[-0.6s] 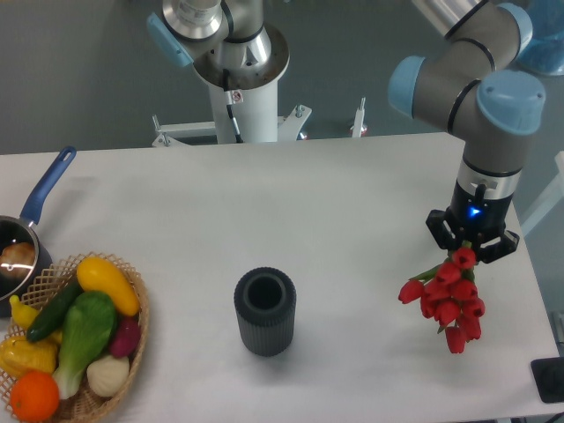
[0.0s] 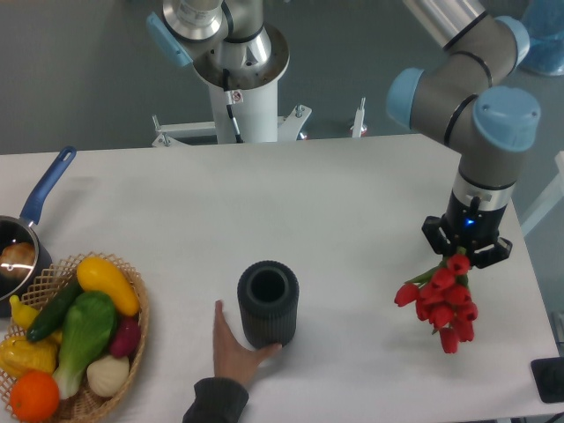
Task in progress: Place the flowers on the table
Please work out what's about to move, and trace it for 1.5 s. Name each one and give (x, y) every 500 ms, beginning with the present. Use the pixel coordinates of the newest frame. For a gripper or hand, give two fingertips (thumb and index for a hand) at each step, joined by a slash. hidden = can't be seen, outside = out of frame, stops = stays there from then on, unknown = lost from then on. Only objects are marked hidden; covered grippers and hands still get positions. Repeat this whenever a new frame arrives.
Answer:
bunch of red tulips: (442, 300) (419, 298) (409, 299) (406, 299)
dark ribbed vase: (268, 304) (243, 319) (210, 333) (210, 333)
black robot gripper: (454, 262)/(470, 266) (428, 263)/(448, 270) (415, 262)/(452, 277) (414, 260)/(468, 280)
human hand: (280, 346)/(219, 302) (264, 359)/(215, 324) (236, 371)/(182, 344) outside

